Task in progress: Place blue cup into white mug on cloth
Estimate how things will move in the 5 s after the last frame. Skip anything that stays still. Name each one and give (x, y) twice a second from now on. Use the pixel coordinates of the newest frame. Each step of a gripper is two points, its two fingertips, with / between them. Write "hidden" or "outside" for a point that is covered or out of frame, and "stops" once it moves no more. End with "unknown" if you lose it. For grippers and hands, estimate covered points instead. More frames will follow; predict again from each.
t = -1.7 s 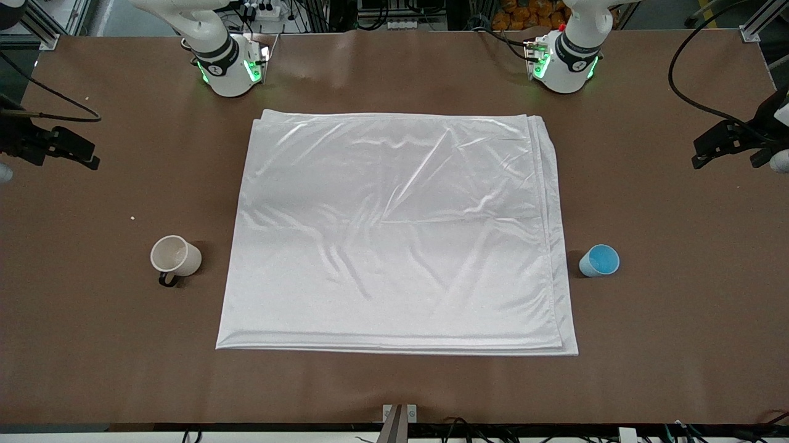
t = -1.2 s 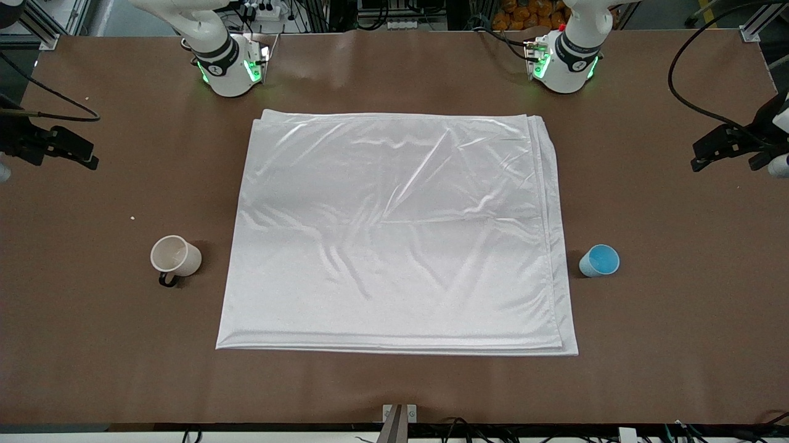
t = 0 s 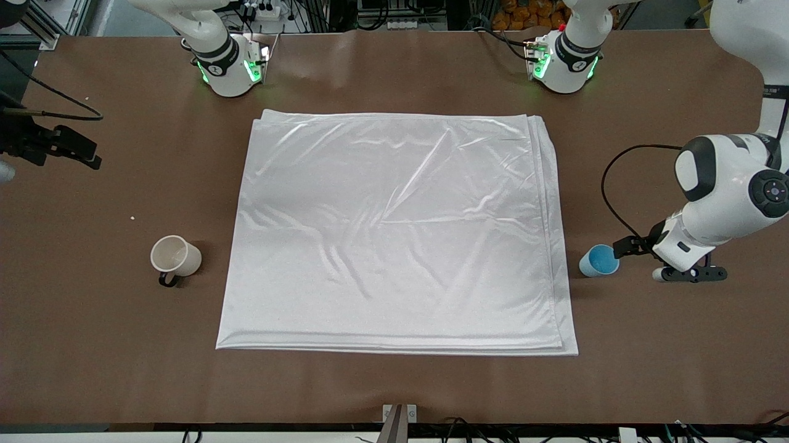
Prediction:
blue cup: (599, 261) (599, 261) (599, 261) (600, 261) (604, 262) (611, 261) (618, 260) (623, 260) (623, 259) (621, 257) (617, 253)
white mug with black handle: (176, 258) (176, 258) (176, 258) (176, 258) (176, 258) (176, 258) (176, 258) (176, 259) (178, 261) (201, 257) (252, 247)
robot's left gripper: (617, 256)/(653, 255) (608, 258)/(642, 257) (600, 261)/(633, 259) (608, 263)/(619, 262) (613, 265)/(614, 264) (627, 268)/(628, 268) (635, 263)/(637, 263) stops
robot's right gripper: (47, 161)/(98, 164) (51, 163)/(101, 166) (77, 217)/(122, 221) (96, 264)/(134, 271) (110, 270)/(144, 277) (136, 274)/(169, 283) (150, 276)/(173, 282) (160, 279)/(167, 280) (161, 284)/(167, 286) (172, 284)/(179, 285) (210, 283)/(216, 285)

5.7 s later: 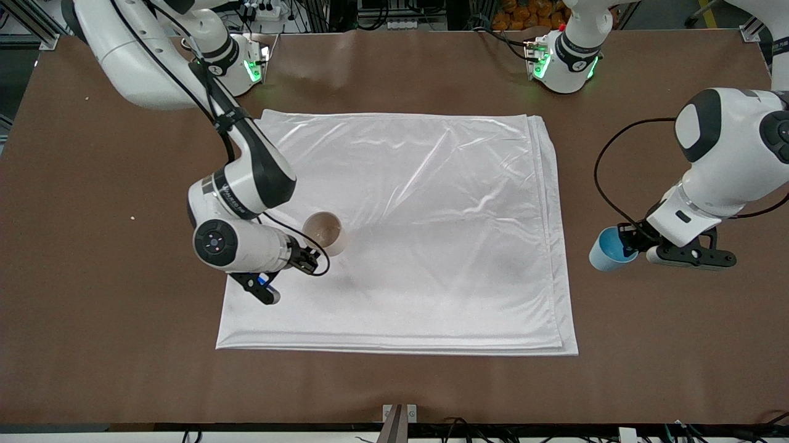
blue cup: (611, 249) (580, 242) (544, 233) (499, 220) (452, 207) (414, 201) (396, 204) (395, 213) (394, 222) stops
white mug with black handle: (323, 234) (357, 230) (382, 228) (391, 228) stops
robot's left gripper: (627, 254)/(628, 254) (601, 248)/(602, 248) (561, 238)/(563, 239) (515, 223)/(516, 223) (470, 211)/(471, 211) (427, 201)/(428, 201) (406, 202)/(407, 202) (405, 212)/(406, 212) (403, 217)/(405, 217) (394, 219)/(412, 220) (393, 227)/(432, 227)
robot's right gripper: (305, 252)/(310, 256) (345, 241)/(350, 246) (368, 240)/(373, 245) (366, 238)/(375, 250) (344, 245)/(365, 269) (273, 254)/(301, 273) (243, 255)/(274, 269) (230, 253)/(261, 263) (225, 240)/(257, 250) (195, 233)/(229, 240) (169, 208)/(207, 217)

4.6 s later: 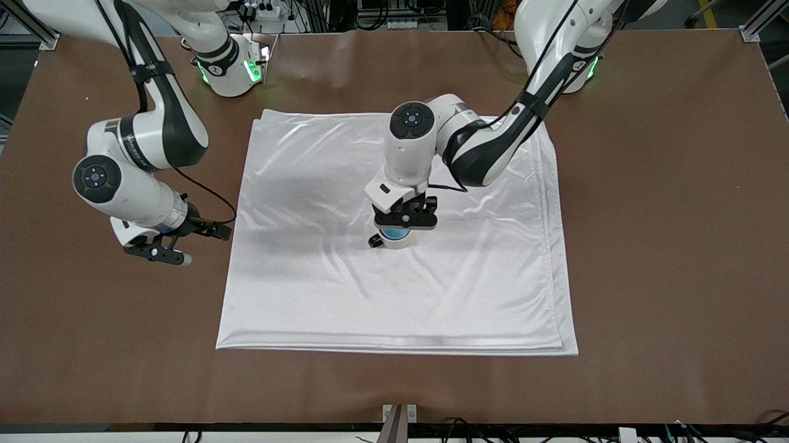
robot's left gripper: (390, 220)/(414, 221) (402, 228)/(443, 226) (469, 219)/(513, 208) (571, 204)/(621, 193) (638, 200)/(691, 195) (639, 171)/(689, 168) (644, 162)/(694, 158) (648, 162)/(699, 159) (660, 164)/(710, 162) (663, 166)/(714, 164) (665, 163)/(717, 161)
robot's right gripper: (191, 228)/(225, 236) (163, 207)/(203, 214) (125, 206)/(170, 209) (102, 198)/(153, 197) (65, 193)/(117, 191) (59, 193)/(108, 193) (46, 193)/(95, 194) (42, 194)/(92, 195) (48, 189)/(97, 190) stops

